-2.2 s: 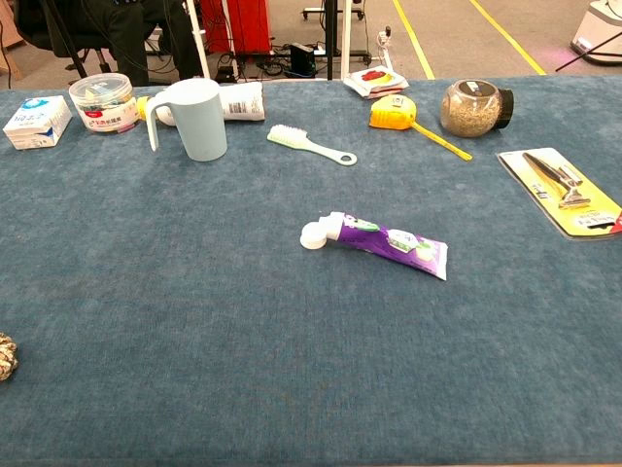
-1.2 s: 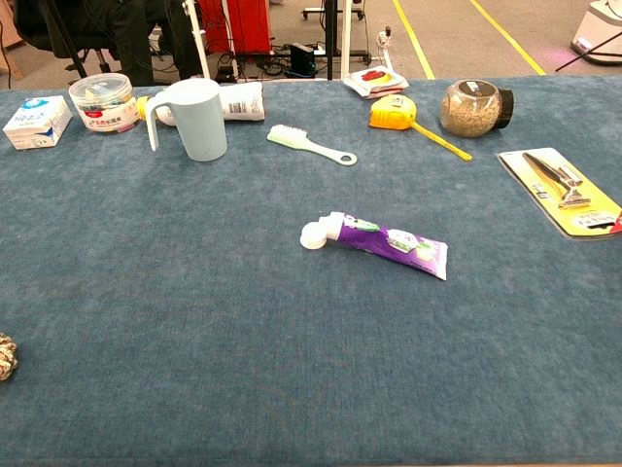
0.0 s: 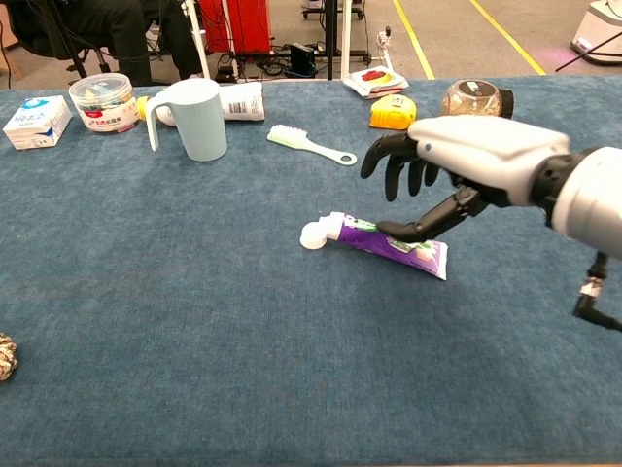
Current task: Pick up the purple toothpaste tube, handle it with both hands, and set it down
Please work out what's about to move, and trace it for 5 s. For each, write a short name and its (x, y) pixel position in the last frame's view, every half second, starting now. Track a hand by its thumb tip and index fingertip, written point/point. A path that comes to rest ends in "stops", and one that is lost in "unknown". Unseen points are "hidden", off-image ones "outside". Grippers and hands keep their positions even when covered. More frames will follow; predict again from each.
purple toothpaste tube: (379, 242) (379, 242) (382, 239) (389, 231) (397, 221) (397, 221) (398, 223) (407, 205) (388, 192) (359, 183) (326, 185)
right robot hand: (378, 226)/(363, 176) (370, 247)/(360, 183) (386, 250)/(374, 188) (407, 245)/(394, 190) (420, 233)/(408, 189) (408, 240)/(405, 206) (403, 233)/(405, 208) (406, 216)/(407, 190) (388, 205)/(389, 172) (362, 199)/(362, 159) (330, 202)/(325, 159)

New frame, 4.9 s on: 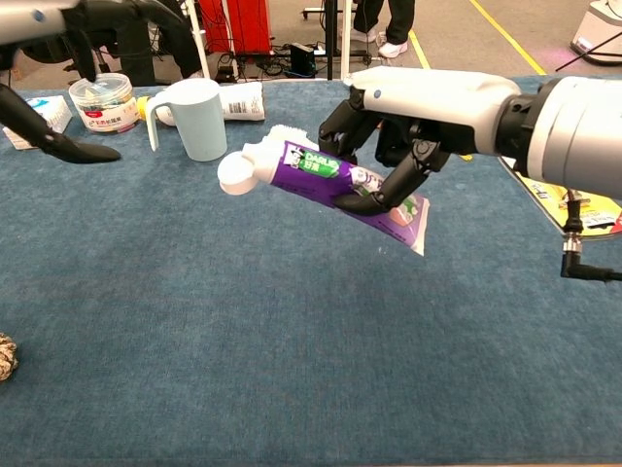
purple toothpaste tube: (329, 185) (311, 184) (311, 181) (318, 185) (332, 189) (340, 194) (338, 188) (331, 182) (308, 177) (295, 170) (297, 168)
left robot hand: (120, 156)/(187, 30) (176, 191)/(242, 67) (218, 205)/(279, 83) (236, 187)/(297, 60) (242, 155)/(304, 22) (266, 126)/(316, 0) (280, 97)/(313, 0) (239, 113)/(270, 37) (267, 0)/(308, 50) (309, 0)/(356, 57) (346, 1)/(369, 66)
right robot hand: (333, 201)/(328, 159) (315, 203)/(309, 159) (315, 201)/(311, 155) (322, 206)/(317, 156) (334, 214)/(327, 156) (335, 218)/(328, 159) (327, 213)/(328, 144) (322, 208)/(326, 138) (295, 205)/(306, 133) (283, 198)/(296, 125) (283, 193)/(297, 122)

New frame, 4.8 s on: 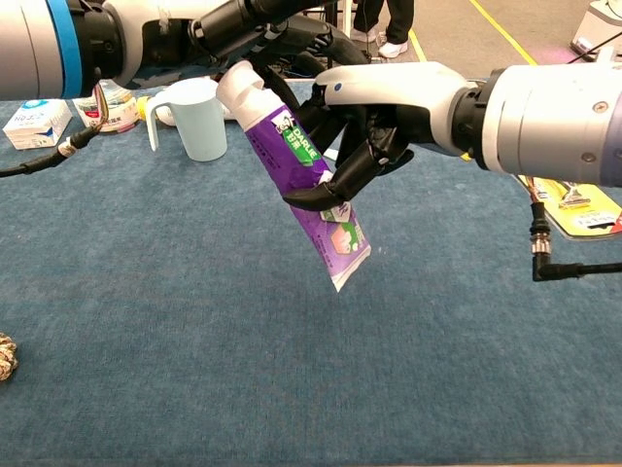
purple toothpaste tube: (296, 171) (300, 161) (308, 144) (309, 139) (320, 145) (341, 151) (391, 170) (420, 193) (416, 181) (404, 167) (366, 196)
left robot hand: (335, 0)/(369, 66) (351, 2)/(367, 59) (317, 0)/(355, 23) (318, 0)/(366, 36) (335, 1)/(369, 47) (363, 5)/(374, 64) outside outside outside outside outside
right robot hand: (284, 197)/(296, 125) (284, 184)/(299, 116) (289, 166)/(309, 103) (284, 156)/(305, 92) (293, 157)/(311, 93) (317, 160)/(328, 100) (369, 178)/(386, 125) (399, 200)/(417, 152) (397, 183)/(398, 150) (395, 142)/(390, 124) (397, 108)/(402, 94)

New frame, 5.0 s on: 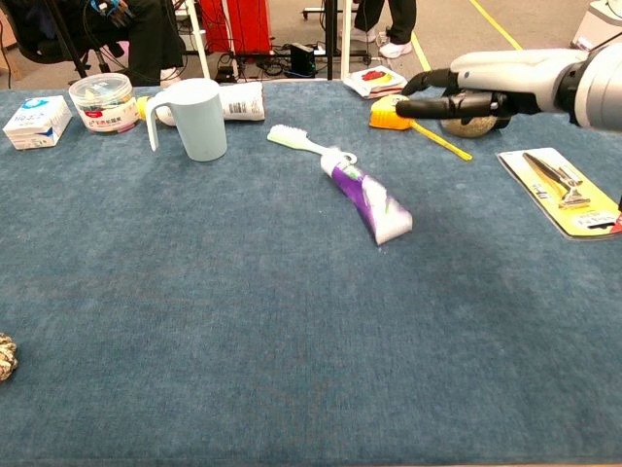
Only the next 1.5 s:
purple toothpaste tube: (366, 196) (404, 166) stops
right robot hand: (397, 108)/(402, 94) (504, 71)/(515, 60) outside outside

